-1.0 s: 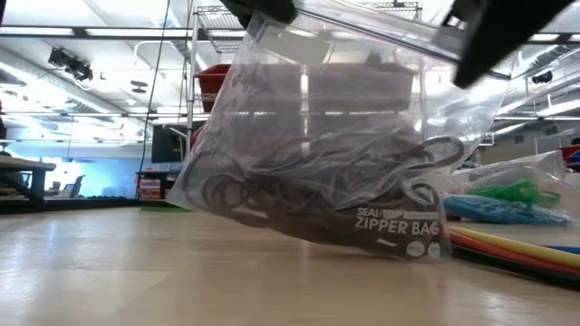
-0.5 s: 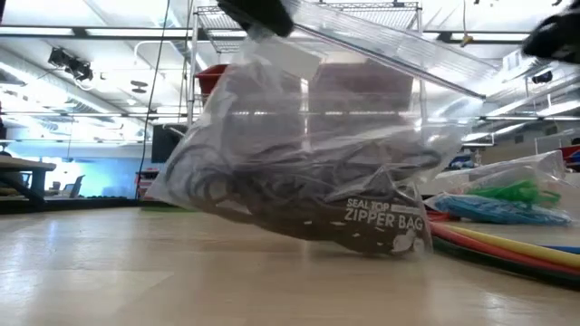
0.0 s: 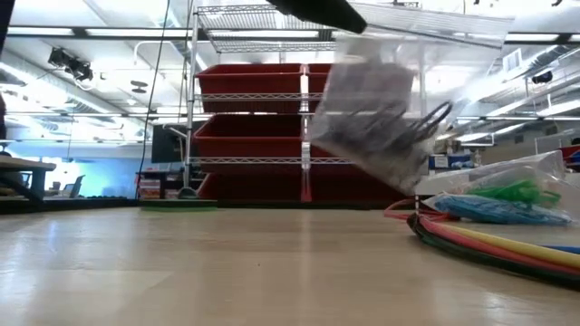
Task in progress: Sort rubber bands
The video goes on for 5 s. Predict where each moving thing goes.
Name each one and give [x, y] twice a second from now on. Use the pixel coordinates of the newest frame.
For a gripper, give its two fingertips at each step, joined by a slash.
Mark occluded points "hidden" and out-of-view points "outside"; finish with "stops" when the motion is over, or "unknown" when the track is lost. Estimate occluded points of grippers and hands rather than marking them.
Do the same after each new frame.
clear zipper bag of black rubber bands: [403, 91] [422, 74] [445, 118] [448, 160] [427, 183] [423, 187] stops
robot's left gripper: [360, 28]/[360, 27] [383, 16]/[383, 16] [425, 51]/[426, 50] [410, 108]/[414, 98] [386, 41]/[387, 23] outside outside [169, 40]/[158, 16] [164, 63]/[155, 41] [158, 72]/[147, 52] [157, 66]/[145, 53]
robot's right gripper: outside outside outside outside outside outside outside outside [544, 10]/[544, 10] [522, 7]/[522, 7] [494, 33]/[494, 33]

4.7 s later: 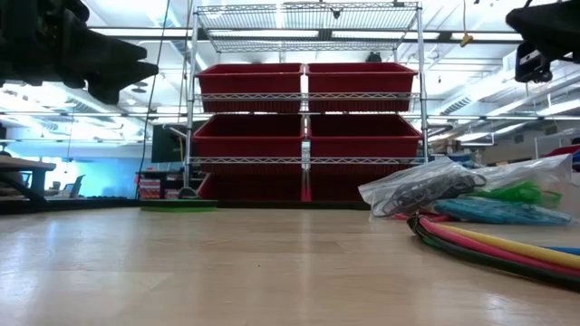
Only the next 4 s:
robot's right gripper: [512, 13]/[512, 13] [494, 32]/[494, 32] stops

